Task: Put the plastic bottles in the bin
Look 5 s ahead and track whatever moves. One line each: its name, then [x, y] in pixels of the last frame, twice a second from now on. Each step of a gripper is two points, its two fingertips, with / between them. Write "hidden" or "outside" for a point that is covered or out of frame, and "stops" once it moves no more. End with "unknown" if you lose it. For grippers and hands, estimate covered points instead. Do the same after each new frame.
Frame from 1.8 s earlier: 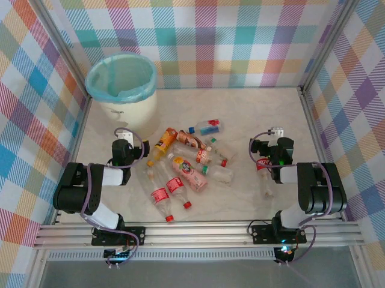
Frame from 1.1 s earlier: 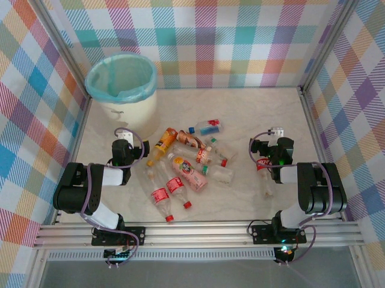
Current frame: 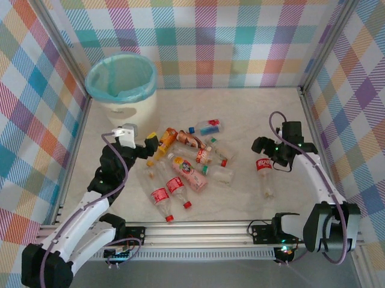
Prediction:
clear cola bottle with red label: [265, 173] [262, 173] [261, 172] [250, 161] [235, 147] [226, 146] [221, 146] [190, 114] [158, 82] [126, 55] [117, 59]
robot's left gripper: [135, 130]/[154, 133] [181, 128]/[196, 140] [186, 124]/[200, 137] [188, 116]/[204, 126] [207, 123]/[221, 127] [216, 119]/[227, 120] [219, 118]/[220, 118] [196, 90]/[200, 90] [148, 44]/[154, 43] [96, 27]/[103, 24] [90, 30]/[96, 27]
robot's right gripper: [256, 147]/[273, 156] [254, 167]/[271, 175] [252, 171]/[264, 177] [247, 166]/[256, 170] [226, 150]/[234, 149] [219, 151]/[226, 149] [216, 151]/[223, 148] [210, 125]/[226, 119] [210, 102]/[225, 96] [174, 96]/[188, 91] [144, 121]/[158, 115]

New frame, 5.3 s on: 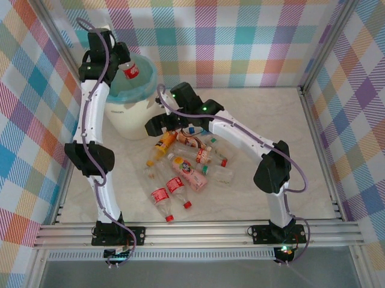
clear cola bottle with red label: [132, 73] [132, 85] [133, 88] [135, 96] hidden hidden [135, 96] stops
pink bottle with white cap: [188, 173] [188, 173] [188, 173] [188, 173] [188, 173] [188, 173] [188, 173] [189, 172] [188, 170] [188, 167] [188, 165]
robot's left gripper: [116, 50]/[121, 48] [123, 70]/[128, 68] [117, 70]/[131, 66] [107, 52]/[123, 47] [131, 56]/[149, 55] [156, 96]/[173, 100] [158, 123]/[173, 126] [156, 120]/[171, 123] [155, 119]/[171, 122] [154, 117]/[170, 119] [152, 115]/[169, 117]
robot's right gripper: [146, 131]/[161, 125] [151, 140]/[166, 135] [156, 139]/[171, 133] [165, 139]/[181, 130] [194, 144]/[208, 134] [196, 166]/[206, 158] [190, 181]/[200, 173] [190, 185]/[201, 177] [191, 184]/[201, 177] [191, 180]/[200, 173] [191, 179]/[200, 172]

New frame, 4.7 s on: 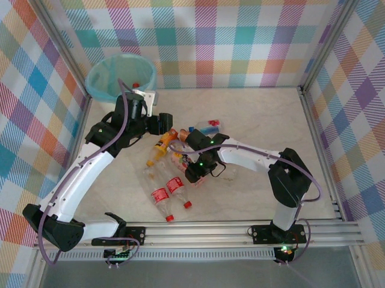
pink bottle with white cap: [188, 166] [188, 164] [189, 162] [190, 158] [192, 151] [190, 146] [189, 143] [187, 140] [181, 121] [163, 83] [137, 67]
robot's left gripper: [153, 116]/[170, 118] [151, 115]/[168, 116] [151, 113]/[168, 114] [152, 110]/[169, 110] [151, 111]/[166, 106] [169, 117]/[180, 111] [176, 119]/[182, 115] [177, 118]/[181, 116] [166, 101]/[170, 99] [143, 51]/[149, 49] [99, 33]/[106, 30]
robot's right gripper: [191, 179]/[200, 173] [191, 178]/[200, 171] [193, 177]/[201, 171] [194, 173]/[202, 166] [196, 167]/[204, 161] [193, 160]/[202, 153] [192, 159]/[201, 152] [190, 159]/[202, 151] [189, 152]/[208, 140] [187, 139]/[206, 125] [175, 135]/[193, 121]

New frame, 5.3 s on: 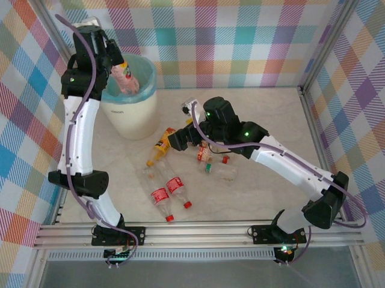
pink bottle with white cap: [124, 76] [126, 89] [128, 93] [130, 93] [132, 94] [134, 94] hidden [137, 96] stops
robot's left gripper: [103, 47]/[109, 45] [116, 72]/[122, 70] [122, 81]/[127, 79] [120, 84]/[133, 81] [117, 77]/[132, 73] [117, 72]/[135, 70] [159, 90]/[176, 97] [194, 113]/[208, 119] [182, 115]/[197, 119] [139, 110]/[156, 110] [127, 110]/[145, 109]
robot's right gripper: [169, 137]/[186, 124] [167, 142]/[184, 130] [167, 143]/[183, 131] [165, 143]/[181, 131] [168, 145]/[185, 133] [177, 149]/[195, 137] [201, 142]/[220, 134] [218, 135]/[236, 133] [201, 153]/[214, 149] [175, 181]/[189, 174] [168, 185]/[184, 177]

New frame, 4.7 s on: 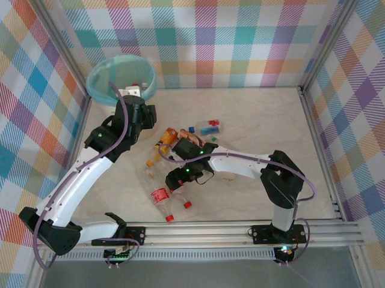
clear cola bottle with red label: [173, 182] [174, 182] [177, 180] [179, 179] [182, 177] [185, 172] [189, 166] [191, 153] [194, 141] [194, 137] [193, 138]
robot's left gripper: [131, 109]/[148, 108] [126, 110]/[144, 108] [126, 111]/[143, 109] [127, 111]/[144, 109] [129, 112]/[148, 110] [137, 109]/[155, 107] [155, 112]/[173, 108] [177, 116]/[190, 111] [180, 112]/[193, 107] [186, 116]/[197, 111] [187, 119]/[195, 116]
robot's right gripper: [171, 185]/[186, 177] [168, 186]/[184, 178] [172, 186]/[186, 179] [175, 186]/[186, 180] [176, 183]/[186, 178] [179, 179]/[188, 174] [185, 168]/[193, 163] [189, 153]/[197, 148] [189, 148]/[198, 144] [190, 143]/[200, 139] [187, 146]/[196, 142]

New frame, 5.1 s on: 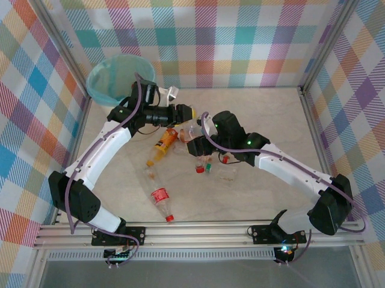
clear cola bottle with red label: [193, 139] [192, 137] [179, 115] [145, 63] [110, 64] [118, 81] [123, 91] [126, 91] [128, 91] stops
robot's left gripper: [188, 119]/[194, 116] [186, 117]/[193, 114] [173, 103]/[182, 100] [128, 41]/[139, 36] [97, 53]/[107, 47] [117, 88]/[126, 84] [118, 91]/[129, 86] [116, 91]/[131, 84] [112, 84]/[126, 76] [103, 81]/[121, 76] [100, 97]/[120, 93]
robot's right gripper: [187, 146]/[196, 142] [185, 145]/[196, 140] [183, 140]/[199, 132] [185, 129]/[201, 119] [182, 134]/[197, 125] [180, 137]/[194, 129] [178, 140]/[192, 133] [177, 140]/[190, 133] [172, 141]/[186, 134] [153, 180]/[167, 169] [151, 189]/[166, 177]

